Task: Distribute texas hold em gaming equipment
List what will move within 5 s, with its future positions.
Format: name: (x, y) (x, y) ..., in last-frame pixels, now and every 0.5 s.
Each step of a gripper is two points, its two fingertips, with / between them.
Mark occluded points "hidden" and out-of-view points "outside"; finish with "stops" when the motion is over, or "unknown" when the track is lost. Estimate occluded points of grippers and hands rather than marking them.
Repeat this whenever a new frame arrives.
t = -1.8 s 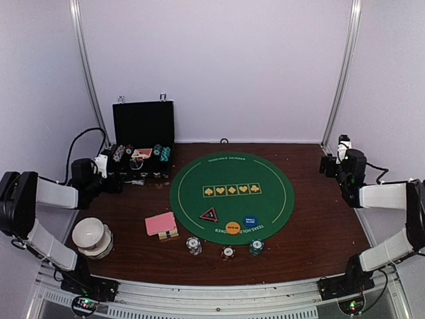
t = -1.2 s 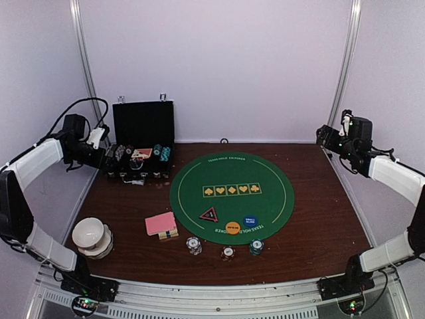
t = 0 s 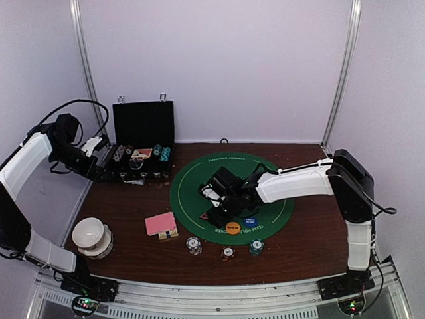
red and black triangular marker: (209, 215) (205, 213) (191, 204) (183, 199) stops
robot's left gripper: (96, 173)/(113, 179) (96, 169)/(113, 175) (97, 171)/(113, 176) (97, 169)/(113, 175) (98, 170)/(113, 175) (97, 168)/(112, 174) (98, 167)/(112, 172) (97, 165)/(112, 171) (98, 163)/(113, 169) stops
robot's right gripper: (210, 222)/(219, 216) (210, 222)/(214, 219) (197, 210)/(200, 208) (188, 207)/(198, 199) (217, 215)/(233, 204) (225, 232)/(238, 224) (228, 233)/(240, 228) (231, 227)/(234, 226) (232, 186)/(233, 186) (238, 157)/(239, 157) (228, 163)/(237, 157)

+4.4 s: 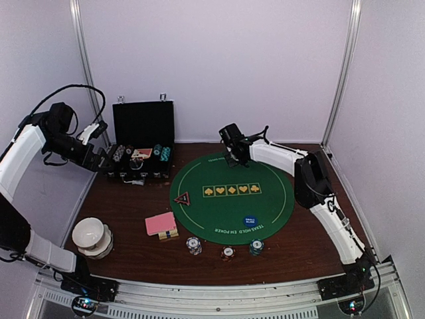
robot's right gripper: (237, 157)/(238, 156) (231, 161)/(238, 156) (221, 157)/(235, 152) (232, 216)/(247, 207) (238, 221)/(250, 213) (243, 221)/(251, 217) (249, 224)/(256, 220) (242, 214)/(251, 210) (248, 218)/(257, 214) (251, 219)/(262, 213) (246, 239)/(262, 227)

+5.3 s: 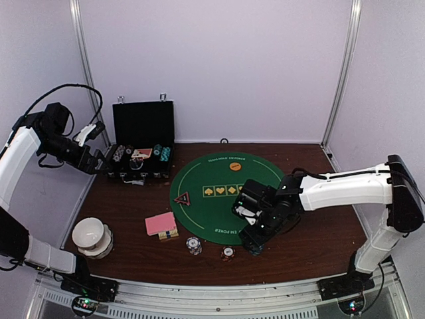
green poker chip stack: (256, 245) hidden hidden hidden hidden hidden hidden hidden (224, 175) stops
robot's right gripper: (245, 247)/(260, 235) (249, 248)/(263, 236) (249, 248)/(263, 237) (250, 248)/(262, 239) (252, 247)/(261, 240) (241, 220)/(251, 214) (225, 168)/(235, 166) (222, 177)/(231, 175) (223, 173)/(232, 171) (220, 176)/(230, 173) (219, 175)/(233, 171)

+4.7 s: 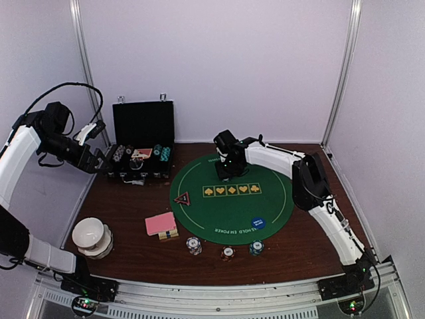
robot's right gripper: (220, 176)/(230, 174) (220, 172)/(236, 167) (239, 231)/(257, 221) (243, 245)/(262, 235) (245, 250)/(261, 240) (246, 251)/(260, 243) (251, 249)/(260, 243) (244, 239)/(254, 232) (205, 222)/(214, 216) (188, 213)/(197, 208) (187, 215)/(201, 207)

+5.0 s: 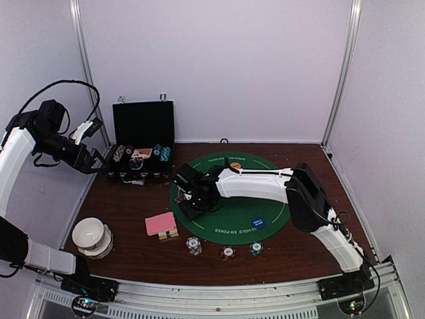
green poker chip stack: (256, 249) (256, 249) (256, 249) (256, 249) (256, 249) (257, 247) hidden (272, 211) (272, 218) stops
robot's right gripper: (187, 215)/(201, 207) (203, 199)/(223, 189) (250, 243)/(271, 232) (243, 248)/(263, 238) (247, 250)/(261, 242) (251, 250)/(261, 245) (250, 237)/(260, 232) (265, 210)/(275, 207) (266, 219)/(277, 216) (263, 210)/(278, 205) (192, 226)/(213, 209)

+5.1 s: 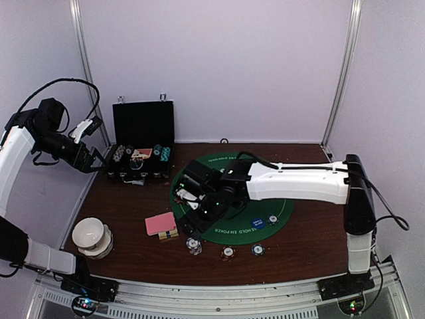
robot's right gripper: (187, 232)/(207, 215) (181, 244)/(198, 227) (184, 249)/(198, 233) (188, 249)/(199, 237) (190, 247)/(198, 238) (189, 243)/(197, 234) (189, 247)/(197, 238) stops

